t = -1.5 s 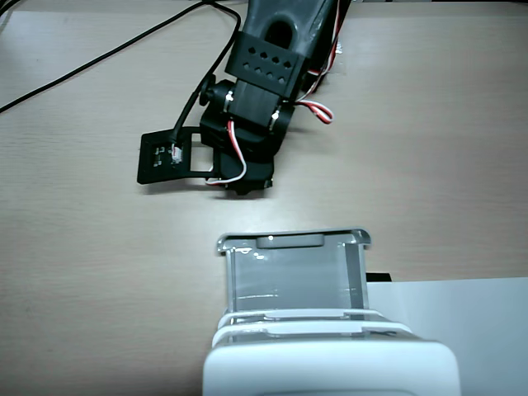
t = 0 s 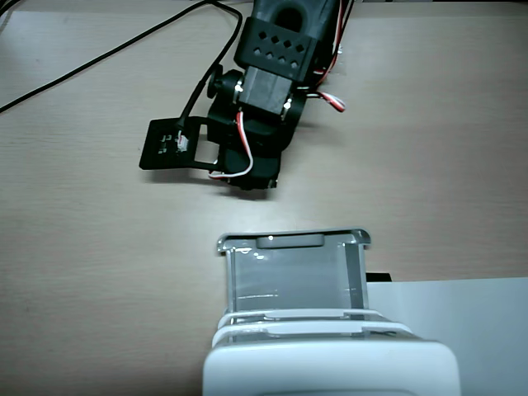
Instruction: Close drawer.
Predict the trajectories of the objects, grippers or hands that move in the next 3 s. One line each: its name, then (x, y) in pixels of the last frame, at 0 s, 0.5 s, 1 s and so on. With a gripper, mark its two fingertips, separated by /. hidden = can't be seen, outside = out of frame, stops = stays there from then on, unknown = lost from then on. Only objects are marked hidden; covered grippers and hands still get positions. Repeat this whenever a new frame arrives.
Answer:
gray translucent plastic drawer: (297, 290) (297, 290) (297, 295) (300, 346) (300, 358) stops
gripper: (245, 185)/(245, 185) (275, 207)/(275, 207) (290, 231)/(290, 231) (287, 296)/(287, 296) (277, 298)/(277, 298) (265, 258)/(265, 258) (246, 240)/(246, 240)

